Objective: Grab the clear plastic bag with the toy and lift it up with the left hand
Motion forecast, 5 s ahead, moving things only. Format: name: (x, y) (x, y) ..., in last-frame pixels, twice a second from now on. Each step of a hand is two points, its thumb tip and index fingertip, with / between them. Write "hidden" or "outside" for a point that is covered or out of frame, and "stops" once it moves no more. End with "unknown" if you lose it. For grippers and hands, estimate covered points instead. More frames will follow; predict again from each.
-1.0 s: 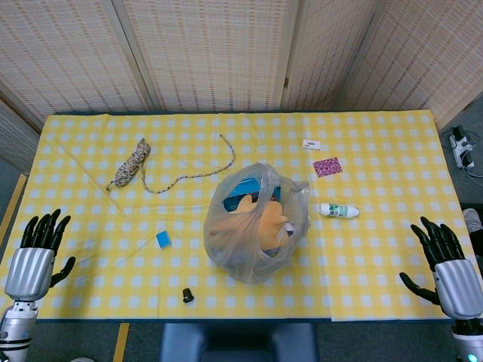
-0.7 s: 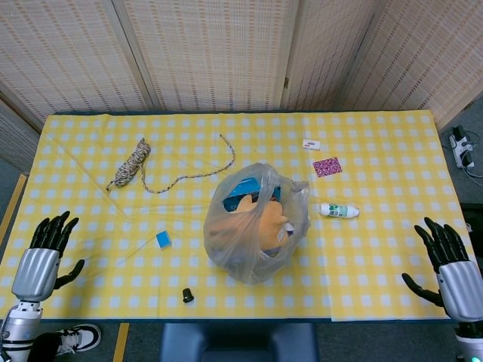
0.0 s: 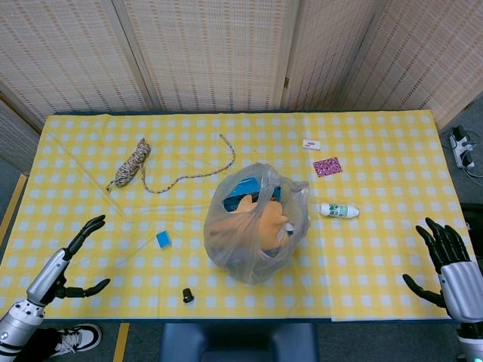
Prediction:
left hand: (109, 280)/(104, 216) (121, 283)/(131, 207) (147, 270)/(165, 197) (168, 253)/(188, 185) (180, 244)/(201, 175) (196, 241)/(218, 175) (209, 241)/(232, 174) (224, 247)/(249, 183) (230, 249)/(255, 190) (237, 258)/(266, 198) (252, 250)/(281, 195)

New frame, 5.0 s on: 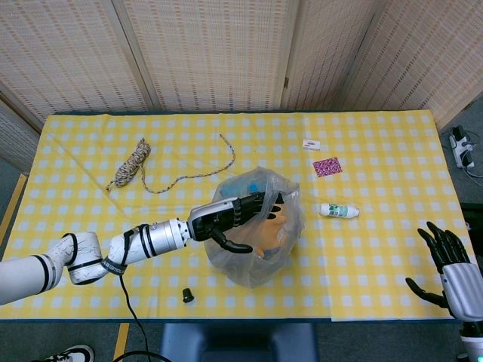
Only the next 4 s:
clear plastic bag with toy: (254, 225) (254, 224) (255, 225) (255, 225) (255, 225) (252, 227) (247, 228) (241, 228) (245, 206)
left hand: (252, 250)/(281, 195) (265, 245)/(293, 192) (278, 244)/(310, 195) (285, 236)/(318, 187) (288, 237)/(320, 188) (288, 234)/(305, 202) (275, 220)/(282, 211) (265, 212)/(272, 205) (259, 152)/(268, 155)
right hand: (406, 278)/(418, 229) (411, 278)/(425, 228) (411, 277)/(423, 227) (414, 277)/(428, 227) (416, 276)/(431, 226) (416, 276)/(431, 226) (414, 277)/(428, 227) (408, 279)/(421, 228) (411, 278)/(426, 227)

